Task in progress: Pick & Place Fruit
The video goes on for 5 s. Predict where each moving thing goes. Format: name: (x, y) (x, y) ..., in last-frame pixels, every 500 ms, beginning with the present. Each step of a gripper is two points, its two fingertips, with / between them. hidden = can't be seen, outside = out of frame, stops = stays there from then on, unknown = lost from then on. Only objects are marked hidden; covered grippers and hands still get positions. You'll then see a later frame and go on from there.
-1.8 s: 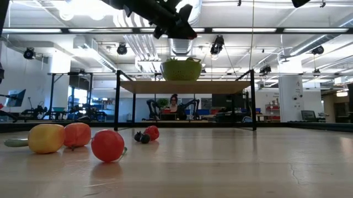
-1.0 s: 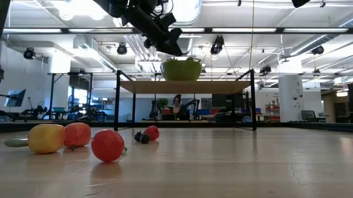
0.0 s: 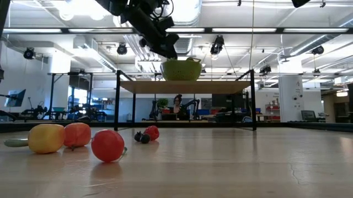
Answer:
robot's left gripper: (171, 54)/(177, 56) (161, 42)/(166, 42) (156, 38)/(159, 34) (139, 38)/(133, 31) (92, 39)/(65, 27) (14, 40)/outside outside outside outside outside outside

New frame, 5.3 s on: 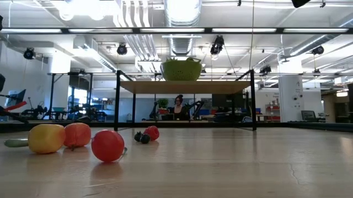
dark cherry with stem: hidden (62, 101) (128, 59) (177, 31) (185, 30) (184, 37) (183, 48) hidden hidden hidden hidden
robot's left gripper: outside outside (140, 59)/(131, 52) (204, 8)/(208, 4) (200, 11)/(205, 11) (183, 35)/(188, 36) (182, 46)/(186, 47) (181, 46)/(186, 48) (179, 35)/(184, 35) (180, 20)/(184, 19) (170, 16)/(172, 14)

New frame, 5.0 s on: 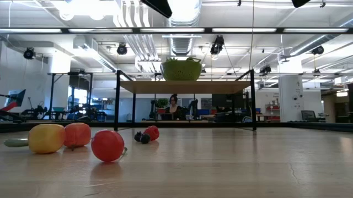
yellow apple: (46, 139) (46, 139) (46, 139) (46, 139) (46, 139) (43, 139) (39, 138) (38, 138) (64, 115) (132, 59) (189, 13)
robot's left gripper: (170, 16)/(172, 14) (148, 6)/outside (99, 28)/(79, 19) (82, 63)/(51, 61) (64, 105)/(21, 108) (57, 131)/(11, 139) (51, 156)/(3, 168) (50, 156)/(2, 168) (40, 157)/(0, 165) (114, 92)/(91, 94) (195, 8)/(200, 11)

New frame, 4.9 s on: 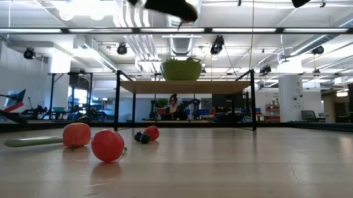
yellow apple: (187, 13) (197, 12) (189, 25) (182, 46) (181, 56) (182, 58) stops
robot's left gripper: (193, 13)/(196, 17) (200, 11)/(206, 14) (187, 23)/(192, 26) (182, 47)/(187, 49) (181, 55)/(186, 55) (180, 56)/(186, 57) (176, 50)/(183, 51) (169, 38)/(175, 38) (168, 32)/(170, 26) (149, 15)/(140, 5) (113, 43)/(86, 38)

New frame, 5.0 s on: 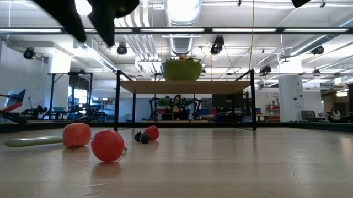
orange-red apple: (77, 135) (77, 135) (77, 135) (77, 135) (80, 134) (83, 134) (85, 134) (175, 75) (212, 35) (213, 9) (193, 27)
robot's left gripper: (113, 43)/(86, 38) (99, 90)/(69, 93) (93, 122)/(59, 130) (92, 146)/(55, 157) (91, 149)/(53, 160) (84, 152)/(57, 159) (102, 143)/(77, 151) (193, 71)/(188, 78) (219, 30)/(222, 33) (214, 1)/(220, 2) (192, 25)/(197, 26)

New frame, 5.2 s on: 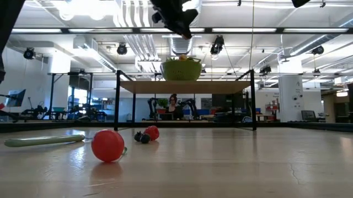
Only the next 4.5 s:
orange-red apple: (185, 35) (176, 48) hidden hidden hidden hidden hidden hidden hidden hidden
robot's left gripper: (185, 34)/(190, 35) (174, 50)/(178, 51) (172, 62)/(177, 63) (171, 64)/(176, 66) (171, 62)/(177, 65) (175, 52)/(182, 53) (173, 47)/(179, 47) (177, 40)/(183, 39) (173, 29)/(177, 24) (156, 46)/(158, 42)

